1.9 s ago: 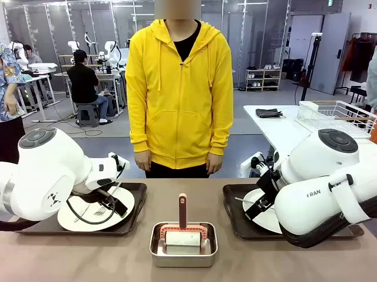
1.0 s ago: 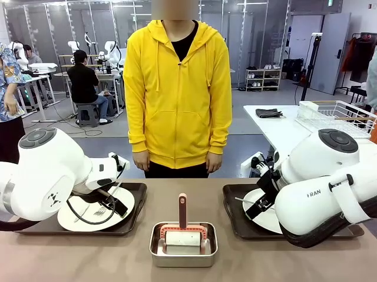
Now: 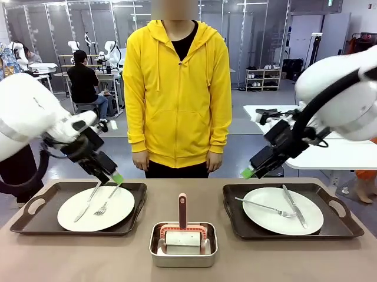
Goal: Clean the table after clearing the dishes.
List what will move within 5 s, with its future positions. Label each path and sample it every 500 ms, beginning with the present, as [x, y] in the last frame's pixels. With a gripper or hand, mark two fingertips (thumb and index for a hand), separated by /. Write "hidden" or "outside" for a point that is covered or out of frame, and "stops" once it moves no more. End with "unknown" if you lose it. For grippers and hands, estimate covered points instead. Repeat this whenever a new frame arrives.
dark brown tray: [292, 211] [292, 211] [292, 211] [292, 211] [292, 211] [292, 211] [292, 211] [292, 211] [276, 202] [256, 173] [263, 147]
white plate: [283, 211] [283, 211] [283, 211] [283, 211] [283, 211] [283, 211] [283, 211] [283, 211] [272, 201] [256, 172] [263, 146]
silver fork: [268, 207] [268, 207] [268, 207] [268, 207] [268, 207] [268, 207] [268, 207] [268, 207] [258, 199] [246, 173] [258, 148]
silver knife: [295, 207] [295, 207] [295, 207] [295, 207] [295, 207] [295, 207] [295, 207] [295, 207] [281, 195] [260, 166] [262, 141]
hand on the left: [148, 168]/[146, 172] [149, 168]/[147, 172] [150, 168]/[148, 172] [151, 168]/[149, 172] [145, 169]/[143, 173] [151, 173]/[148, 177] [197, 172]/[194, 177] [223, 184]/[217, 192] [216, 187]/[214, 195] [209, 174]/[209, 179] [233, 154]/[231, 159]
hand on the right: [207, 167]/[209, 173] [208, 167]/[209, 173] [208, 167]/[209, 172] [208, 166]/[209, 172] [202, 164]/[203, 170] [209, 163]/[210, 168] [277, 168]/[281, 174] [310, 186]/[319, 187] [291, 177]/[300, 176] [257, 151]/[264, 150] [248, 131]/[253, 130]
robot's left gripper: [121, 183]/[108, 182] [82, 151]/[79, 164] [24, 143]/[27, 161] outside outside outside stops
robot's right gripper: [258, 177]/[245, 177] [282, 175]/[276, 160] [329, 170]/[328, 150] [376, 175]/[376, 152] outside outside stops

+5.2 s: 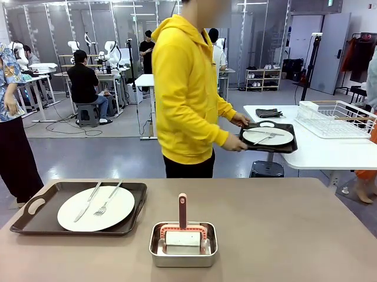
dark brown tray: [268, 137] [277, 129] [282, 127] [285, 127] stops
white plate: [268, 136] [276, 127] [282, 127] [286, 127] [286, 127] hidden hidden hidden hidden [286, 127] [286, 127]
silver fork: [265, 139] [277, 129] [283, 129] [286, 128] hidden hidden hidden hidden hidden hidden hidden
silver knife: [265, 132] [273, 124] [278, 124] [282, 124] [282, 124] hidden hidden hidden hidden [282, 124] hidden
hand on the left: [246, 146]/[242, 150] [271, 137]/[266, 140] [277, 136]/[273, 139] [275, 138]/[271, 141] [246, 150]/[242, 153] [243, 150]/[239, 155] outside outside outside outside outside
hand on the right: [247, 125]/[250, 123] [252, 115]/[254, 116] outside outside [251, 114]/[256, 112] outside outside outside outside outside outside
robot's right gripper: outside outside outside/[372, 136] [325, 141]/[308, 134] [280, 163]/[266, 171] [254, 174]/[245, 192] [254, 175]/[247, 193] [249, 174]/[242, 193] [212, 174]/[211, 195] [197, 175]/[198, 195] [189, 186]/[189, 207]

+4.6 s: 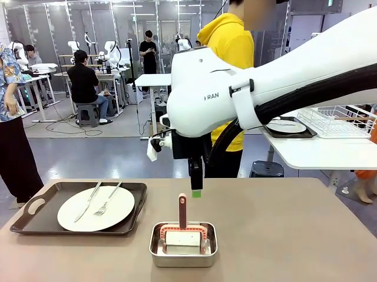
pink lint roller: [183, 227] [183, 227] [183, 227] [183, 227] [183, 227] [183, 226] [183, 225] [184, 217] [195, 193] [228, 187] [236, 189]
robot's right gripper: [194, 177]/[195, 198] [188, 187]/[188, 208] [185, 192]/[183, 213] [187, 196]/[184, 217] [186, 202]/[185, 215] [183, 209]/[182, 210] [182, 209]/[181, 211] [184, 202]/[183, 208] [197, 173]/[195, 177] [239, 169]/[233, 171] [248, 176]/[242, 177]

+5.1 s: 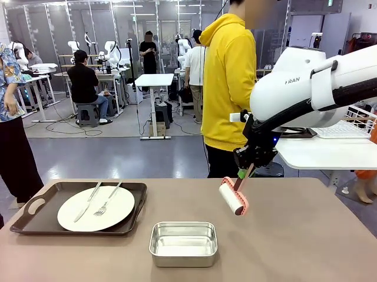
pink lint roller: [237, 190] [232, 192] [228, 193] [228, 195] [234, 198] [239, 201] [252, 202] [270, 204] [288, 205] [306, 206] [330, 207]
white plate: [286, 127] hidden hidden hidden hidden hidden hidden [283, 115] [278, 112] [284, 110] [284, 109]
dark gray cloth: hidden hidden hidden hidden hidden hidden hidden [273, 94] [281, 99] [290, 105] [286, 106]
hand on the left: outside outside outside outside outside outside outside [288, 113]/[284, 119] [283, 109]/[279, 115] [287, 108]/[282, 114] [284, 105]/[279, 111]
hand on the right: outside outside outside outside outside outside outside [269, 90]/[274, 88] [276, 98]/[280, 95] [282, 104]/[287, 103] outside
robot's right gripper: [248, 176]/[242, 177] [246, 178]/[240, 178] [241, 183]/[235, 181] [234, 186]/[228, 184] [231, 190]/[225, 187] [245, 192]/[240, 189] [272, 194]/[266, 191] [287, 195]/[281, 192] [306, 197]/[301, 195] [323, 200]/[318, 196] [349, 201]/[343, 197]

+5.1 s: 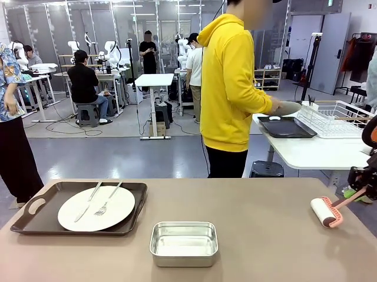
pink lint roller: [335, 207] [340, 207] [346, 208] [353, 209] [355, 209] [355, 209] [355, 209] [339, 196] [319, 178] [284, 184] [261, 190]
white plate: [283, 109] [273, 110] [274, 108] [276, 105] [278, 98] [318, 83] [342, 98] hidden hidden hidden [352, 108]
dark gray cloth: [285, 106] [293, 112] [288, 106] [284, 100] [275, 104] [261, 99] [258, 97] [257, 99] [256, 102] hidden hidden
hand on the left: [283, 104]/[277, 110] [282, 105]/[275, 110] [281, 103]/[275, 109] [280, 102]/[274, 108] [284, 97]/[279, 102] [320, 77]/[317, 84] [342, 84]/[344, 90] outside outside outside outside
hand on the right: outside [284, 106]/[289, 106] [280, 102]/[286, 102] [277, 99]/[283, 98] outside outside outside outside outside outside outside
robot's right gripper: [353, 200]/[347, 197] [358, 199]/[352, 196] [365, 200]/[358, 198] [375, 204]/[368, 202] [375, 203]/[367, 200] [375, 203]/[367, 200] [375, 203]/[367, 200] [372, 199]/[365, 197] [337, 167]/[331, 169] [290, 165]/[287, 169] [267, 172]/[265, 178]

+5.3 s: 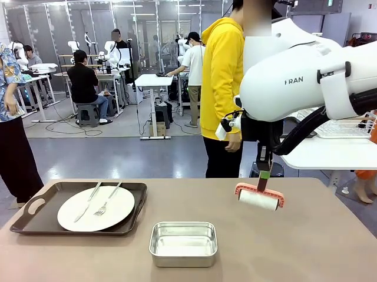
pink lint roller: [260, 189] [257, 190] [222, 184] [194, 200] [188, 210] [183, 219] [183, 223] stops
hand on the left: [232, 146]/[227, 149] outside [252, 140]/[249, 145] [234, 142]/[229, 147] [187, 156]/[184, 161] [138, 168]/[136, 173] [145, 168]/[143, 172] [154, 168]/[152, 172] [157, 169]/[155, 174] [149, 172]/[147, 176] [139, 173]/[137, 177]
hand on the right: outside outside [259, 106]/[263, 104] outside [231, 144]/[233, 148] [216, 152]/[217, 157] [211, 162]/[212, 167] [219, 168]/[220, 172] [221, 171]/[222, 176] [213, 173]/[213, 177] [204, 173]/[205, 177]
robot's right gripper: [267, 172]/[266, 177] [263, 173]/[262, 178] [226, 166]/[226, 171] [194, 181]/[195, 186] [189, 192]/[189, 197] [185, 200]/[184, 205] [184, 204]/[184, 208] [183, 207]/[183, 211] stops

